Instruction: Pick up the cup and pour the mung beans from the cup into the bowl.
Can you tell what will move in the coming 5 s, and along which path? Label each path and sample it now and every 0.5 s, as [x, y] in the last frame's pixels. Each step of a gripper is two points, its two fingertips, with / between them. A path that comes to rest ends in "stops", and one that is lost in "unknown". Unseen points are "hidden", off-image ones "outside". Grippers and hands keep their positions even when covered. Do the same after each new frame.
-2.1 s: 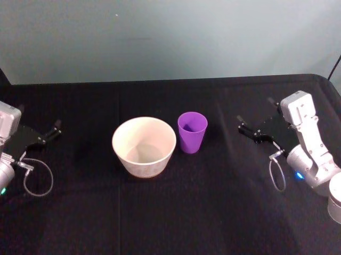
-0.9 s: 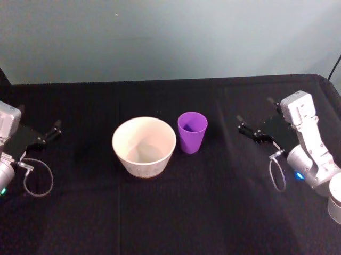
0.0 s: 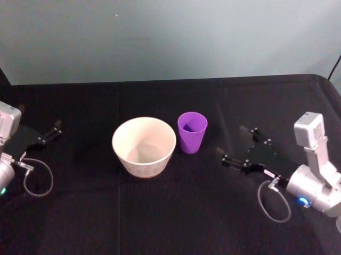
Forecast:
purple plastic cup: [192, 132] [192, 132] [192, 132] [191, 132] [190, 131] [191, 130] [191, 130] [191, 130] [192, 129] [198, 118] [214, 90]
robot's right gripper: [218, 153]/[240, 132] [204, 153]/[225, 133] [196, 149]/[217, 130] [188, 146]/[208, 126] [182, 143]/[203, 123] [182, 140]/[204, 121] [181, 136]/[203, 118] [181, 136]/[203, 118] [183, 133]/[200, 120] [186, 127]/[202, 114] [204, 96]/[223, 81]

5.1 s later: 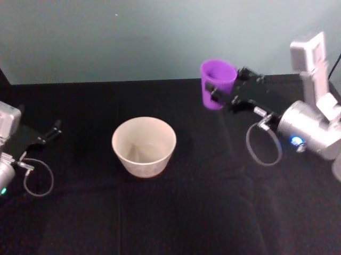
purple plastic cup: [217, 84] [227, 65] stops
robot's right gripper: [208, 87]/[228, 72] [217, 69]/[238, 54] stops

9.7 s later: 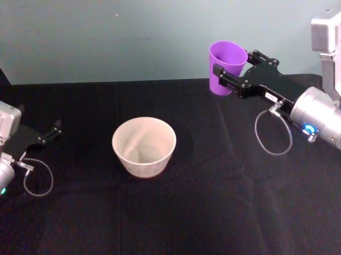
purple plastic cup: [226, 67] [226, 67] [223, 67] [208, 66] [190, 70] [181, 84] [177, 102] [177, 103] [174, 105] [172, 107] [170, 108]
mung beans: hidden hidden hidden hidden [195, 76] [187, 89] [181, 105] [177, 109] [171, 117] [164, 125] [156, 136]
robot's right gripper: [216, 71]/[237, 56] [216, 71]/[237, 56] [213, 70]/[234, 56] [198, 69]/[217, 55] [182, 81]/[198, 59] [177, 98]/[184, 73] [175, 116]/[174, 92] [175, 117]/[171, 94] [173, 118]/[167, 97] [171, 122]/[163, 103] [172, 124]/[162, 107]

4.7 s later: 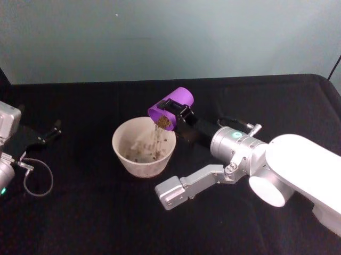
purple plastic cup: [170, 108] [170, 107] [170, 105] [170, 103] [183, 91] [192, 88] [195, 92] [199, 96] [200, 109] [199, 120] [200, 127]
mung beans: [161, 128] [152, 141] [146, 150] [145, 152] stops
robot's right gripper: [171, 123]/[162, 105] [172, 124]/[161, 107] [172, 119]/[159, 105] [174, 116]/[159, 106] [181, 105]/[179, 82] [188, 104]/[202, 83] [188, 104]/[202, 84] [192, 103]/[206, 82] [193, 116]/[208, 97] [198, 125]/[213, 112] [192, 131]/[207, 116]

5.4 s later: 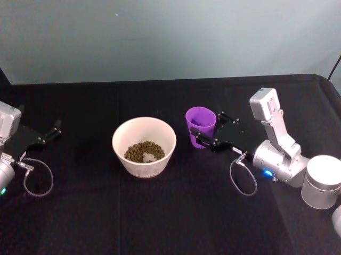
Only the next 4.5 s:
robot's right gripper: [193, 132]/[209, 117] [192, 131]/[208, 116] [190, 135]/[205, 120] [191, 138]/[206, 123] [190, 140]/[207, 123] [188, 142]/[209, 121] [193, 128]/[216, 105] [221, 102]/[251, 85] [258, 105]/[292, 94] [256, 107]/[289, 96]

